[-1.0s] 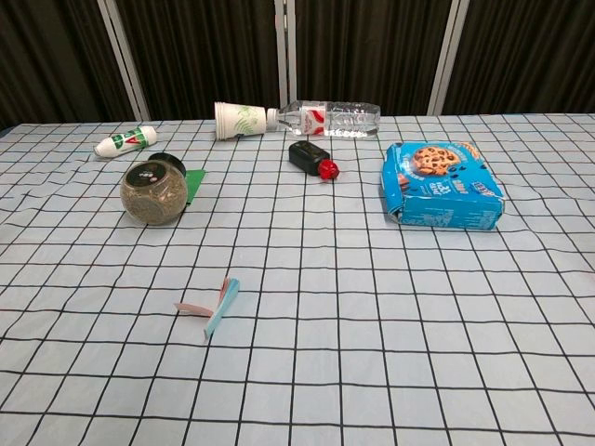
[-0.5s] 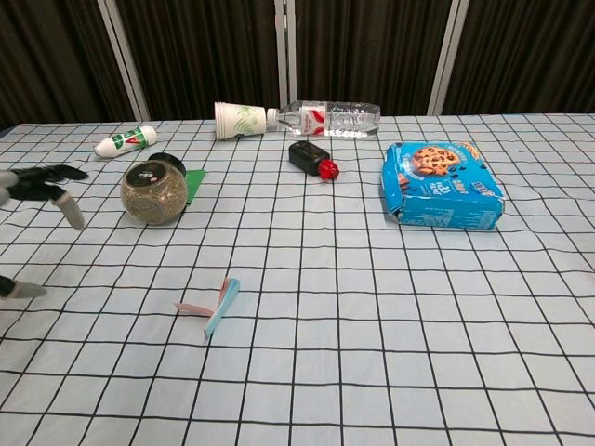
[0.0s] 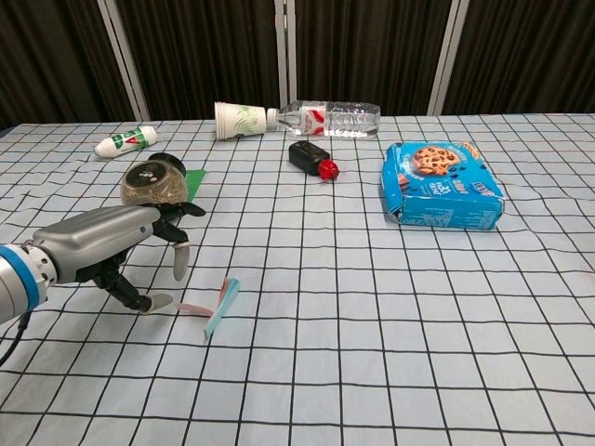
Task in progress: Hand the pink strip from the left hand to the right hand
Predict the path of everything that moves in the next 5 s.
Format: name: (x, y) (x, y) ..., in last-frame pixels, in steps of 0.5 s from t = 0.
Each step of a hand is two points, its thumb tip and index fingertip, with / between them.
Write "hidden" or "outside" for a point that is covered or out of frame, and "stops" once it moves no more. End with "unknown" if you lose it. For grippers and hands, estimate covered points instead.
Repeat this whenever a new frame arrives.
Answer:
pink paper strip: (197, 309) (197, 309) (199, 309) (200, 310) (205, 266) (262, 160) (308, 115) (340, 98) (355, 95) (355, 93) (358, 88)
pink and blue strip bundle: (222, 304) (222, 304) (222, 304) (223, 305) (215, 297) (277, 193) (326, 153) (358, 133) (376, 126) (373, 126) (376, 120)
left robot hand: (172, 298)/(178, 279) (180, 315)/(187, 297) (190, 308)/(192, 304) (192, 310)/(193, 307) (201, 257)/(203, 252) (258, 152)/(259, 146) (306, 110)/(306, 104) (337, 91)/(336, 86) (351, 88)/(350, 84) (351, 85)/(349, 80) (354, 82)/(351, 76)
right robot hand: outside outside outside outside outside outside (526, 184)/(498, 133) (430, 171)/(420, 131) (403, 154)/(401, 117) (380, 150)/(383, 115) (378, 141)/(381, 120)

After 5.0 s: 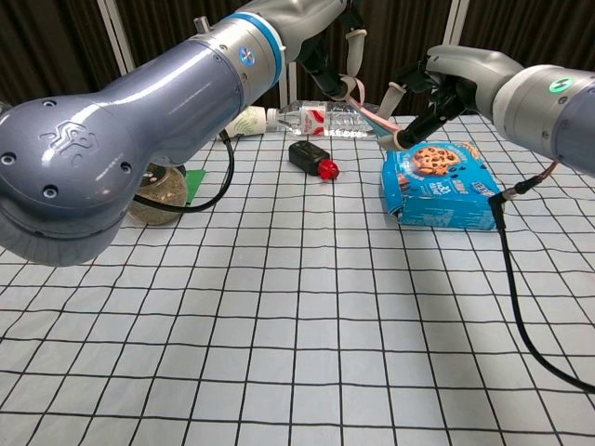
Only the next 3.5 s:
pink paper strip: (358, 88) (358, 88) (355, 84) (352, 82) (341, 79) (318, 74) (263, 118) (217, 177)
pink and blue strip bundle: (376, 120) (377, 118) (377, 111) (378, 109) (388, 106) (417, 130) (441, 192) (448, 270)
left robot hand: (354, 82)/(351, 76) (353, 81)/(350, 75) (347, 75)/(344, 71) (344, 75)/(340, 71) (331, 74)/(328, 70) (302, 72)/(300, 67) (239, 115)/(253, 84) (183, 174)/(219, 104)
right robot hand: (378, 141)/(381, 120) (381, 134)/(385, 120) (381, 130)/(387, 114) (382, 130)/(387, 113) (393, 131)/(399, 116) (423, 141)/(426, 129) (465, 192)/(452, 157) (492, 254)/(455, 186)

